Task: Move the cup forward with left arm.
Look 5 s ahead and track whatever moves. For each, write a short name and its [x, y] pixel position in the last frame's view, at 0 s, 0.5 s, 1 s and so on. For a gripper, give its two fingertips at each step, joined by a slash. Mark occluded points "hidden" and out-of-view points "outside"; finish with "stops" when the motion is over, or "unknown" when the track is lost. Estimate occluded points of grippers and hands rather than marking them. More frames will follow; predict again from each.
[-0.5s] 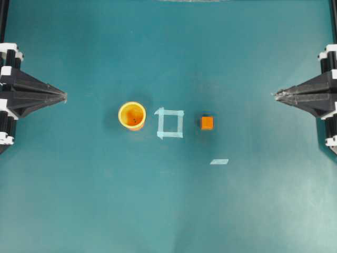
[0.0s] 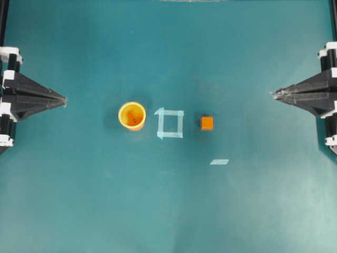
orange plastic cup: [132, 116] [132, 116] [132, 116] [132, 116] [132, 116] [132, 116] [136, 112] [140, 112] [141, 117] [135, 136] [128, 169]
robot's left gripper: [67, 97]/[66, 102] [69, 96]/[68, 109] [78, 92]/[74, 127] [100, 92]/[100, 123] [122, 98]/[122, 131] [126, 101]/[126, 133] [135, 97]/[137, 128] [145, 98]/[146, 129] [146, 104]/[146, 133] [141, 120]/[138, 149] [137, 154]/[128, 184]

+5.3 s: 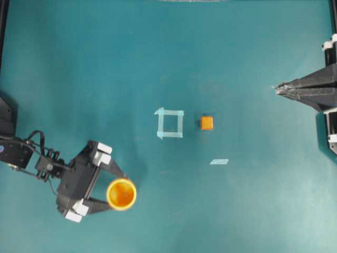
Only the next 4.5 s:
orange plastic cup: [122, 194] [110, 227] [103, 244] stops
robot's left gripper: [132, 179]/[120, 208] [123, 217]/[104, 245] [116, 234]/outside stops

